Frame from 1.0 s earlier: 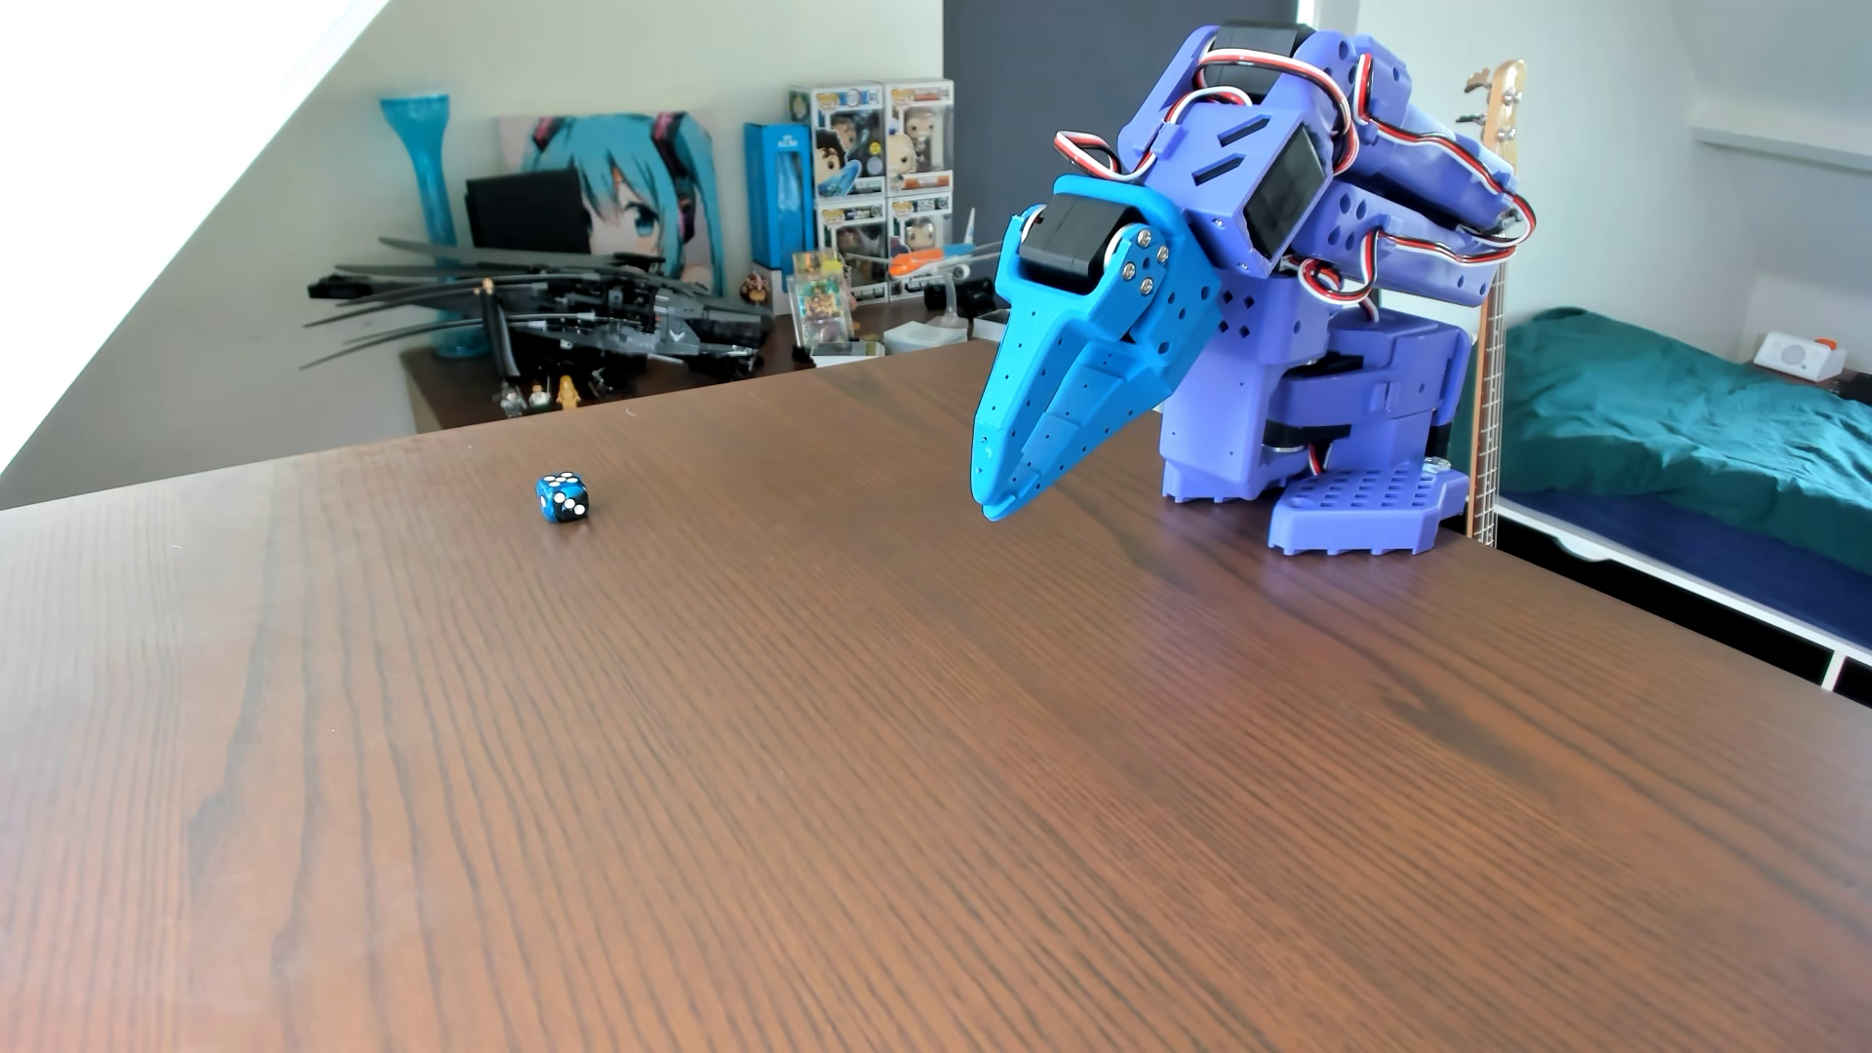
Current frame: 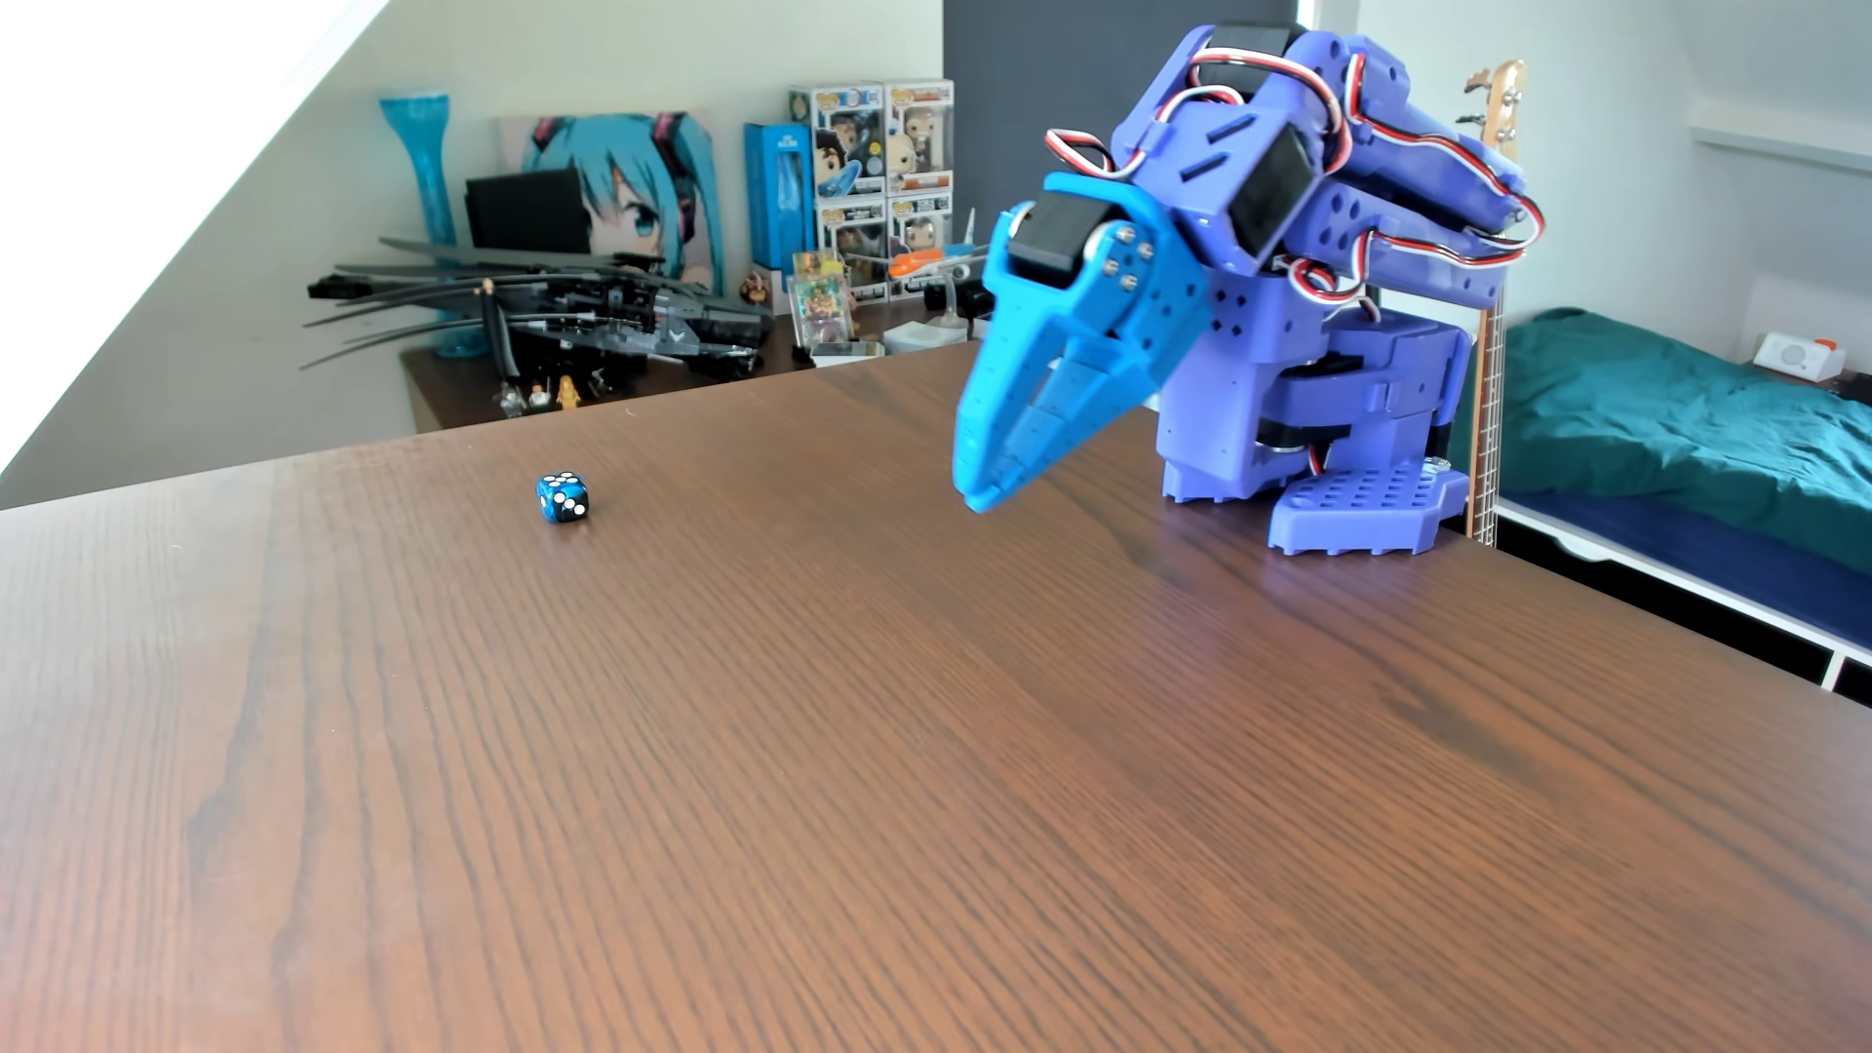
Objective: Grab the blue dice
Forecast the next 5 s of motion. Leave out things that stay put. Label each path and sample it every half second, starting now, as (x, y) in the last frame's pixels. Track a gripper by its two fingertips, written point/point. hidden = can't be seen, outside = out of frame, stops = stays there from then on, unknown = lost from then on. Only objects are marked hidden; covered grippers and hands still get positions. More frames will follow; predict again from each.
blue dice: (562, 497) (562, 497) (562, 497) (562, 497) (562, 497) (576, 495) (579, 494) (600, 488) (603, 488) hidden hidden
blue robot gripper: (968, 497)/(977, 509) outside (526, 270)/(549, 281) (600, 408)/(646, 415) (512, 430)/(676, 445) (536, 486)/(702, 488) (541, 497)/(708, 497) (548, 495)/(711, 500) (562, 500)/(711, 497) outside outside

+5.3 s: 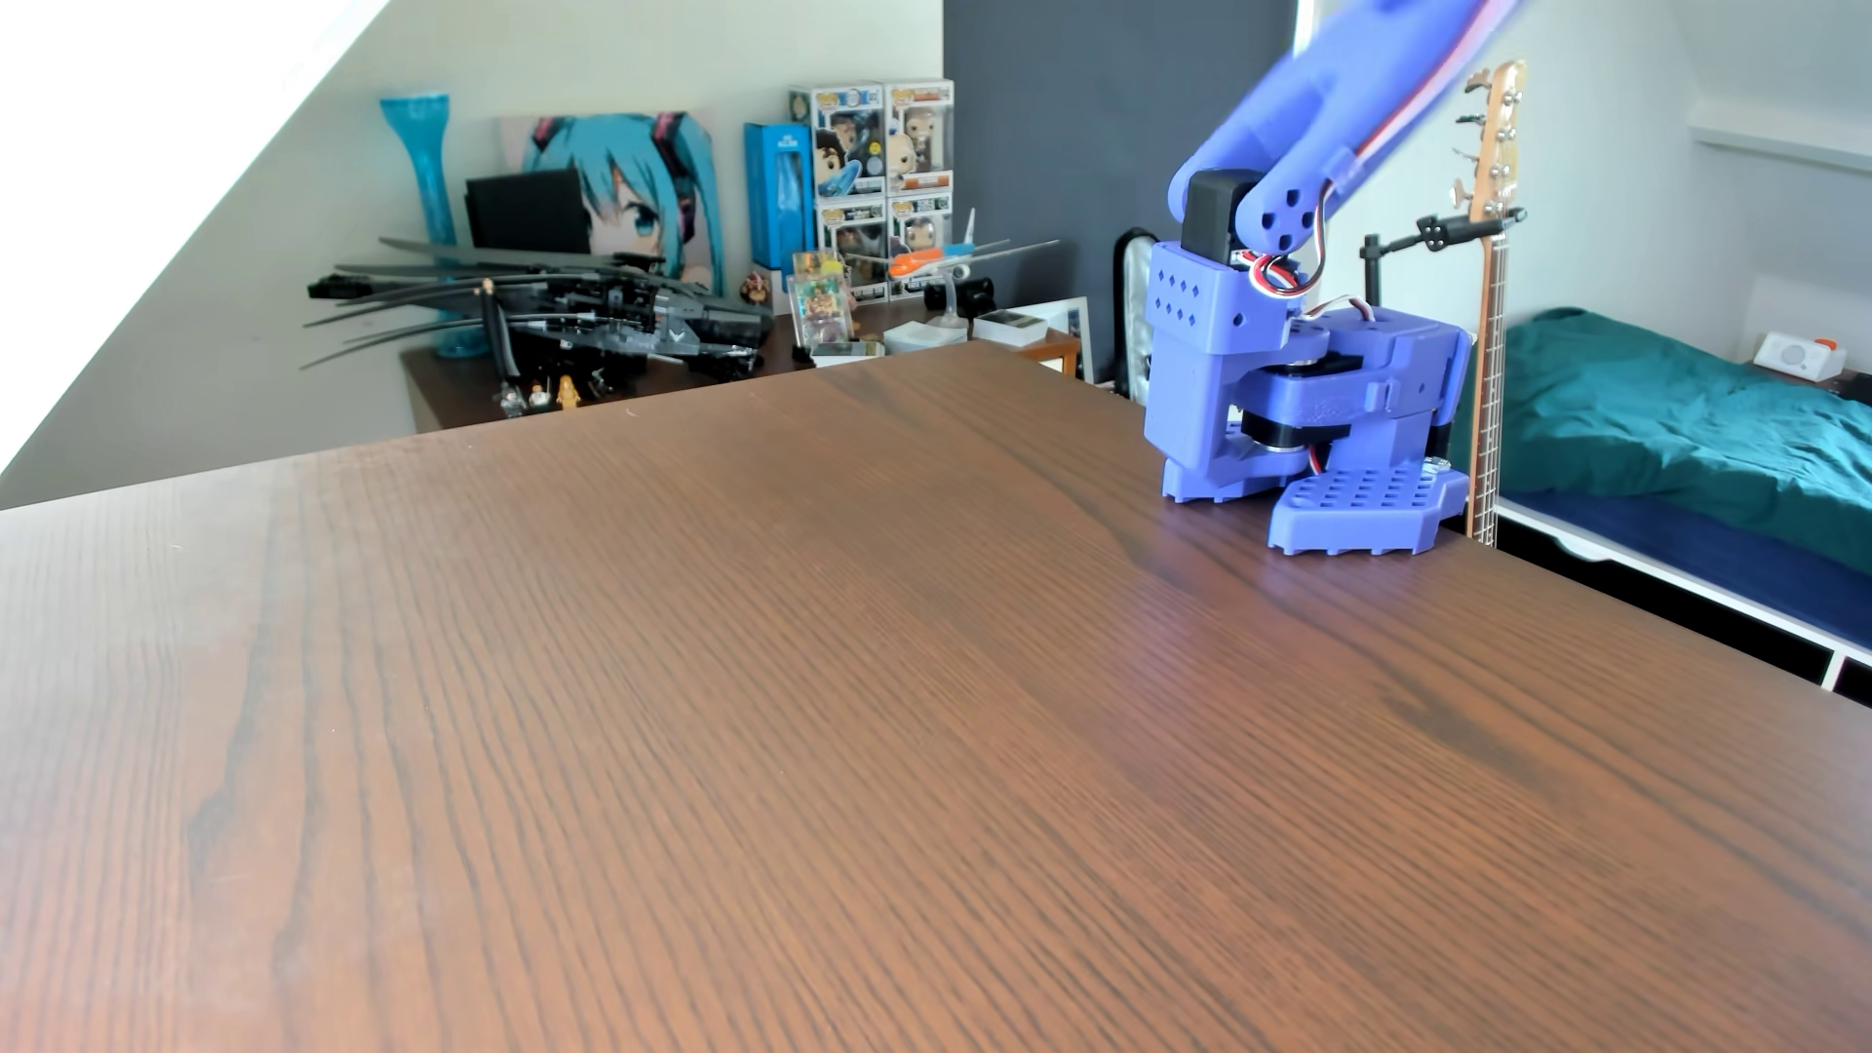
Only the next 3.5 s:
blue dice: hidden hidden hidden (907, 268) (807, 681) (611, 1044) stops
blue robot gripper: outside outside outside (908, 83)/(940, 147) (890, 65)/(929, 163) (872, 123)/(916, 216) (936, 360)/(945, 383) (942, 483)/(954, 500)

